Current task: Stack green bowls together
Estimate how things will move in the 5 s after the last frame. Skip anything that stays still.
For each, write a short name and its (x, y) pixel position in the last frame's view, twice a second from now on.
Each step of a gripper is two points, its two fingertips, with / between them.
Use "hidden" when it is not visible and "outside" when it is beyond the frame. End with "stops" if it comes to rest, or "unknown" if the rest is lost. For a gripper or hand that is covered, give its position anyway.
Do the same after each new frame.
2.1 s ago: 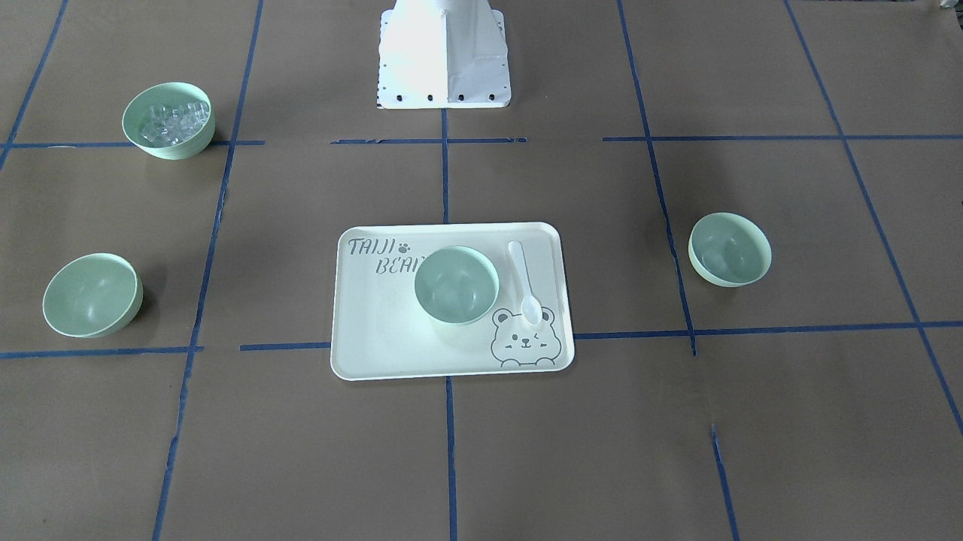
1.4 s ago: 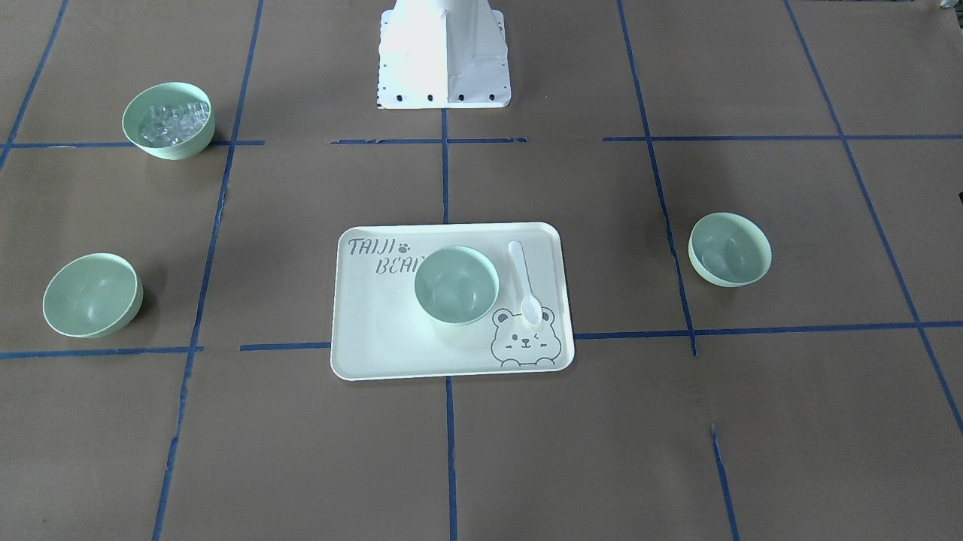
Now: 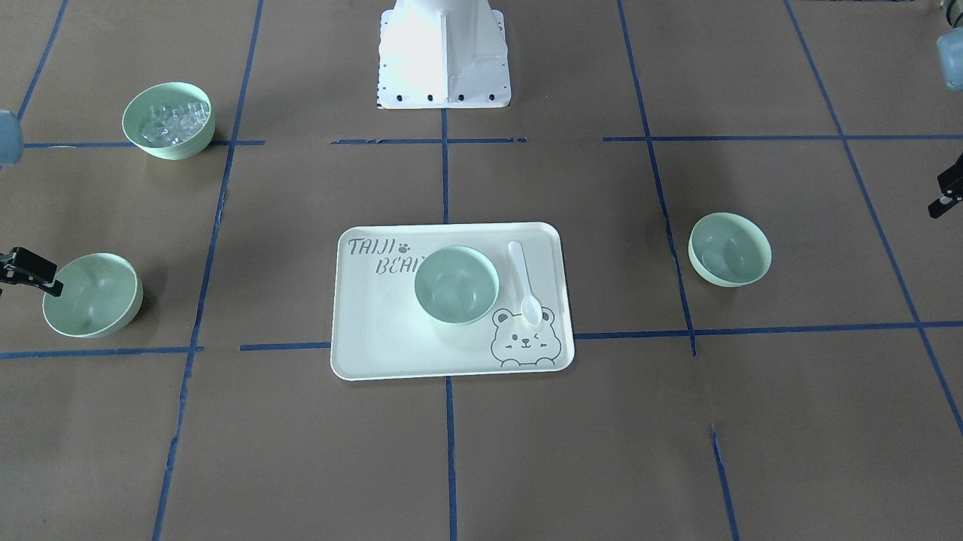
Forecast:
empty green bowl: (93, 295) (93, 295) (128, 288) (248, 263) (369, 239) (400, 249) (431, 260) (457, 271) (454, 281) stops
robot's left gripper: outside/(934, 216) outside/(934, 216) outside/(934, 215) outside/(931, 212) outside/(908, 213) (956, 232)/(897, 216) (956, 232)/(897, 216) (956, 232)/(897, 216) (924, 234)/(868, 220) (806, 240)/(757, 233) (787, 247)/(743, 243)
robot's right gripper: (59, 291)/(4, 296) (73, 300)/(25, 304) (68, 301)/(57, 302) (150, 273)/(149, 273) (332, 245)/(330, 245) (406, 255)/(404, 255) (419, 268)/(417, 268) (423, 268)/(415, 267) (435, 270)/(390, 265) (327, 277)/(276, 271) (230, 276)/(179, 273)

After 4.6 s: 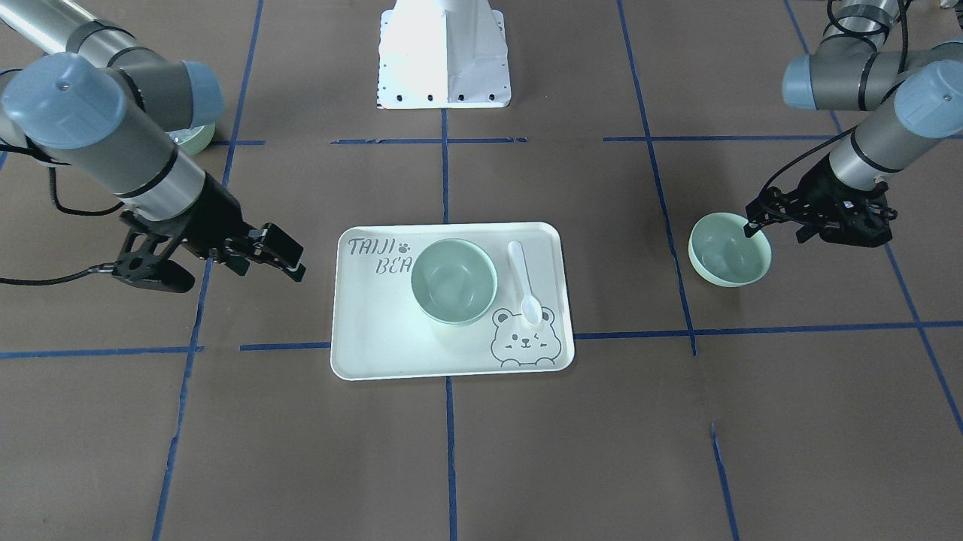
empty green bowl: (730, 249) (730, 249) (677, 250) (585, 250) (492, 251) (476, 259) (460, 267) (456, 272) stops
robot's left gripper: (798, 241)/(749, 234) (785, 249)/(742, 245) (763, 256)/(750, 255) (692, 266)/(690, 266) (536, 250)/(533, 250) (498, 248)/(495, 248) (499, 261)/(496, 261) (494, 269)/(492, 269) (514, 268)/(481, 266) (668, 263)/(612, 249) (934, 262)/(868, 241)
robot's right gripper: (306, 277)/(255, 272) (224, 276)/(174, 273) (192, 277)/(142, 273) (158, 274)/(108, 271) (133, 271)/(79, 273) (129, 271)/(74, 274) (129, 271)/(74, 274) (129, 271)/(74, 274) (130, 272)/(75, 275) (74, 276)/(17, 279) outside

